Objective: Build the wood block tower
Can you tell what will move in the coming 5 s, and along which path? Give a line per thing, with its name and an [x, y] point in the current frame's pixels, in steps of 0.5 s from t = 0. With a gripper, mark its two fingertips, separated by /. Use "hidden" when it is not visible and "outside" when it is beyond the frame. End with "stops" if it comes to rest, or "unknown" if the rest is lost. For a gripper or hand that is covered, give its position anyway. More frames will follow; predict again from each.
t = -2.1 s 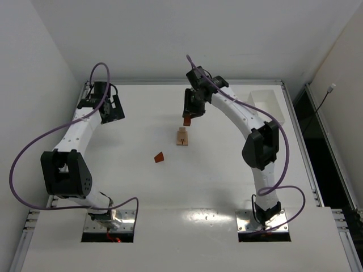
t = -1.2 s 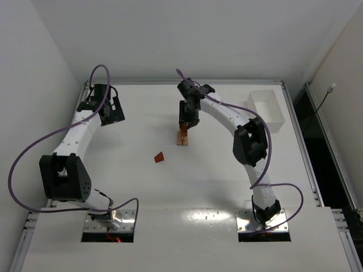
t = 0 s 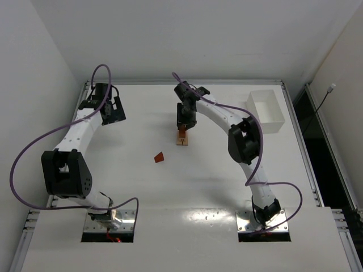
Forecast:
robot's left gripper: [100, 125]/[120, 120] [101, 125]/[120, 120] [102, 125]/[122, 120] [103, 124]/[122, 119] [103, 124]/[122, 120] [143, 144]/[156, 150] [147, 151]/[155, 161] [149, 152]/[155, 163] [154, 148]/[159, 159] [157, 152]/[162, 163] [159, 154]/[162, 162]
robot's right gripper: [180, 129]/[184, 129] [180, 128]/[183, 128] [179, 128]/[183, 128] [175, 128]/[186, 129] [170, 122]/[182, 119] [203, 124]/[215, 116] [222, 121]/[234, 115] stops

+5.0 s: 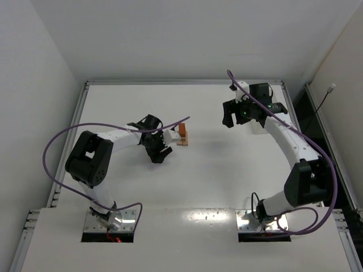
robot's left gripper: [159, 154]/[162, 162] [161, 148]/[163, 152] [172, 109]/[174, 112] [176, 118]/[176, 119] [175, 117]/[174, 119] [175, 115]/[174, 117] [175, 114]/[174, 116] [175, 114]/[174, 116] [177, 116]/[176, 117] stops
robot's right gripper: [223, 122]/[236, 117] [221, 119]/[232, 115] [201, 111]/[209, 107] [192, 108]/[194, 103] [186, 116]/[186, 110] [182, 118]/[181, 114] [181, 116]/[180, 112] [179, 115]/[179, 111] [178, 114]/[177, 110] stops

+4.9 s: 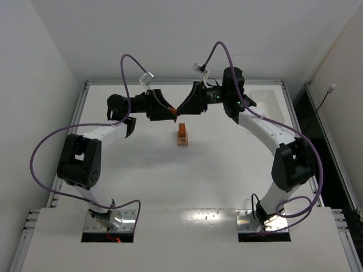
red-brown triangular block: [174, 114] [174, 115] [186, 114] [188, 113] [184, 117] [182, 121] [183, 125] [182, 127] stops
robot's left gripper: [179, 116]/[176, 118] [170, 109]/[168, 113] [135, 101]/[142, 104] [128, 117]/[136, 115] [118, 120]/[128, 116] [119, 123]/[129, 120] [119, 123]/[129, 120] [119, 123]/[130, 120] [121, 123]/[131, 120] stops
robot's right gripper: [178, 114]/[177, 112] [179, 114]/[179, 113] [188, 113]/[190, 112] [188, 109]/[191, 108] [178, 112]/[182, 111] [180, 118]/[184, 117] [180, 122]/[184, 121] [179, 124]/[183, 124] [180, 125]/[183, 124] [180, 126]/[184, 125] [176, 127]/[188, 125]

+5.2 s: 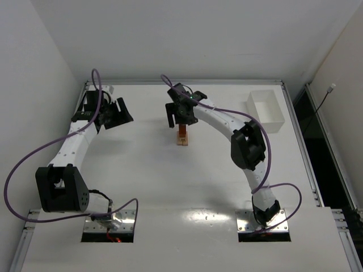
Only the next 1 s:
robot's left gripper: [123, 123]/[133, 120] [126, 125]/[143, 123] [121, 132]/[137, 129]
robot's right gripper: [173, 127]/[186, 124] [191, 112]/[206, 106] [223, 130]/[237, 123]

